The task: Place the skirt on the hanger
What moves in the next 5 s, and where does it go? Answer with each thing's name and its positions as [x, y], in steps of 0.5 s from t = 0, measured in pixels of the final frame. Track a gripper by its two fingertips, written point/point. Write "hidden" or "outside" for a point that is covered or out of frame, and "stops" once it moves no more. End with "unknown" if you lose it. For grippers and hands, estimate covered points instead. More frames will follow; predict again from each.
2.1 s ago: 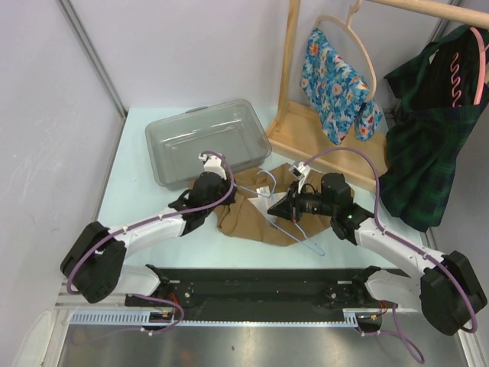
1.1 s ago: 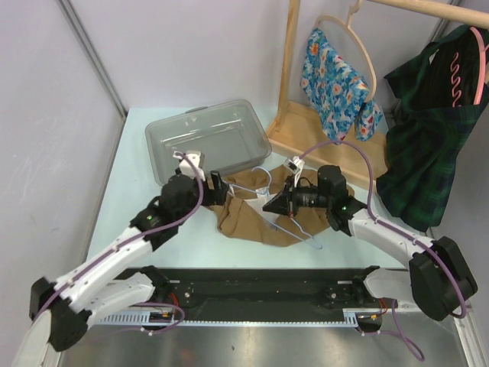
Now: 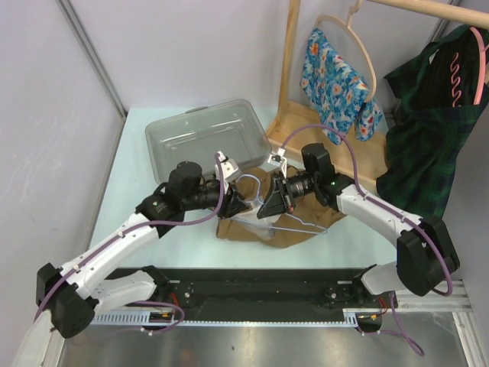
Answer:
light blue wire hanger: [267, 216] [260, 204] [249, 195] [237, 186] [236, 184] [239, 187] [250, 194] [257, 194] [253, 196] [259, 194] [257, 189]
robot's left gripper: [245, 199]/[249, 205] [248, 197]/[248, 197] [229, 180]/[229, 180] [227, 179]/[227, 179] [228, 179]/[228, 179] [229, 184]/[229, 184] [240, 192]/[240, 192] [243, 191]/[243, 191] [234, 196]/[234, 196] [242, 190]/[242, 190] [240, 188]/[240, 188]
robot's right gripper: [257, 216]/[257, 216] [265, 197]/[266, 195] [291, 177]/[303, 171] [274, 209]/[279, 208] [290, 208]/[293, 208] [309, 208]/[311, 209] [312, 215]/[314, 215] [306, 204]/[309, 205] [299, 204]/[305, 204] [293, 207]/[298, 204] [307, 200]/[313, 199]

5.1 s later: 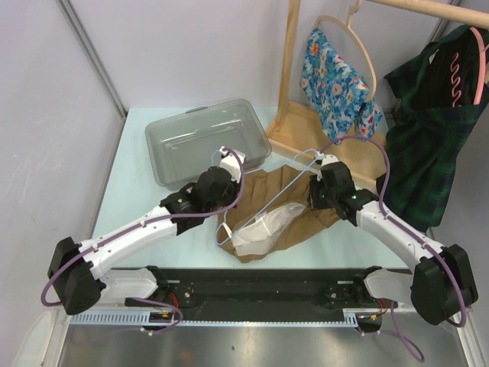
light blue wire hanger: [257, 188] [252, 184] [253, 184] [254, 186] [256, 191] [258, 196] [260, 201] [261, 202] stops
robot's left gripper: [238, 188]/[238, 188] [231, 186]/[231, 186] [231, 184]/[231, 184] [229, 188]/[229, 188] [233, 189]/[233, 189] [235, 190]/[235, 190] [236, 190]/[238, 191] [221, 192]/[235, 197] [240, 199]/[247, 205] [245, 195]/[251, 200] [242, 181]/[249, 186]
robot's right gripper: [308, 200]/[314, 199] [304, 201]/[309, 200] [288, 205]/[293, 202] [279, 177]/[292, 169] [268, 163]/[273, 151] [257, 183]/[259, 172] [255, 184]/[255, 184] [259, 191]/[259, 191] [262, 189]/[262, 189] [262, 194]/[262, 194] [262, 194]/[262, 194]

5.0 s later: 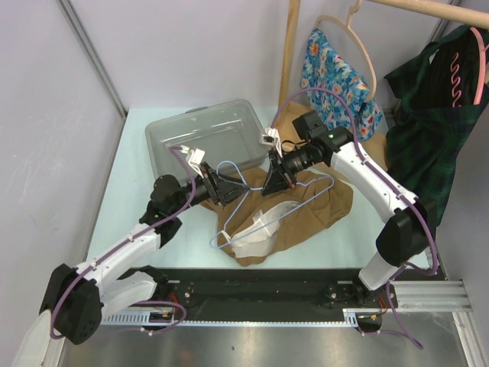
light blue wire hanger: [264, 204] [261, 204] [254, 200] [244, 202] [238, 204] [236, 205] [239, 208] [242, 211] [238, 210] stops
robot's left gripper: [243, 181]/[249, 186] [249, 182]/[250, 183] [246, 179]/[246, 179] [240, 182]/[240, 182] [236, 182]/[236, 182] [236, 183]/[236, 183] [237, 185]/[237, 185] [241, 191]/[241, 191] stops
robot's right gripper: [261, 194]/[261, 194] [260, 194]/[260, 194] [258, 183]/[264, 174] [280, 167]/[282, 166] [283, 225]/[285, 224] [282, 208]/[282, 208] [299, 213]/[300, 213] [297, 211]/[304, 210] [285, 212]/[292, 210] [287, 211]/[293, 209] [284, 216]/[293, 213]

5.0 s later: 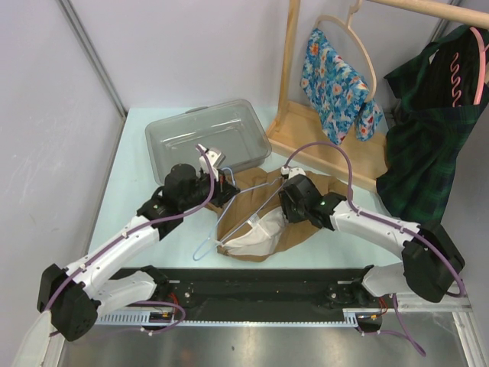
light blue wire hanger: [238, 210] [238, 209] [239, 213] [243, 221] [243, 225] [243, 223] [244, 223] [242, 224] [241, 222] [240, 217] [240, 211]
robot's left gripper: [239, 189]/[239, 189] [237, 188]/[237, 188] [237, 192]/[237, 192] [242, 202]/[242, 202] [246, 206]/[246, 206] [245, 203]/[245, 203] [247, 202]/[247, 202] [243, 205]/[243, 205] [236, 200]/[236, 200] [240, 196]/[240, 196] [237, 191]/[237, 191]
robot's right gripper: [284, 215]/[294, 213] [290, 213]/[290, 213] [300, 200]/[300, 200] [304, 202]/[304, 202] [302, 203]/[302, 203] [292, 208]/[292, 208] [300, 218]/[300, 218] [303, 220]/[303, 220] [302, 213]/[302, 213] [289, 212]/[294, 211] [280, 216]/[287, 216]

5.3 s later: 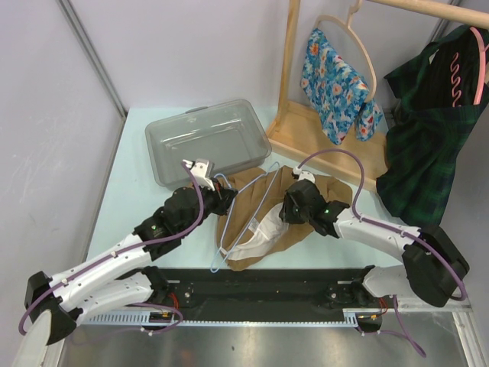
light blue wire hanger: [240, 208] [240, 209] [239, 210] [242, 213] [248, 220] [249, 222] [247, 216] [248, 216] [250, 222] stops
robot's left gripper: [236, 190]/[236, 190] [236, 190]/[236, 190] [235, 192]/[235, 192] [236, 194]/[236, 194] [245, 202]/[245, 202] [246, 205]/[246, 205] [244, 198]/[244, 198] [246, 199]/[246, 199] [247, 206]/[247, 206] [250, 212]/[250, 212] [243, 204]/[243, 204]
robot's right gripper: [280, 215]/[285, 215] [283, 212]/[285, 212] [282, 213]/[285, 213] [288, 212]/[288, 212] [311, 203]/[311, 203] [302, 199]/[302, 199] [299, 193]/[299, 193] [303, 190]/[303, 190] [307, 187]/[307, 187] stops

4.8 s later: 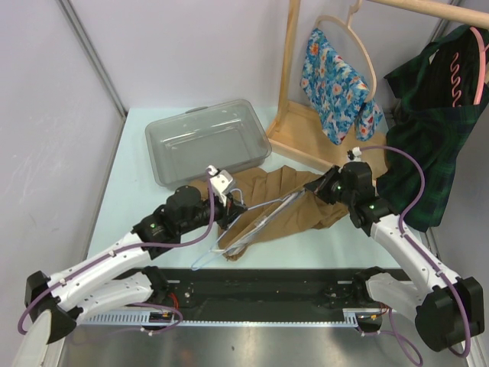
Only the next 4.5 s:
robot's right gripper: [306, 185]/[306, 185] [306, 187]/[306, 187] [305, 186]/[305, 186] [304, 186]/[304, 186] [299, 184]/[299, 184] [302, 191]/[302, 191] [297, 191]/[297, 191] [295, 189]/[295, 189] [293, 188]/[293, 188] [302, 184]/[302, 184]

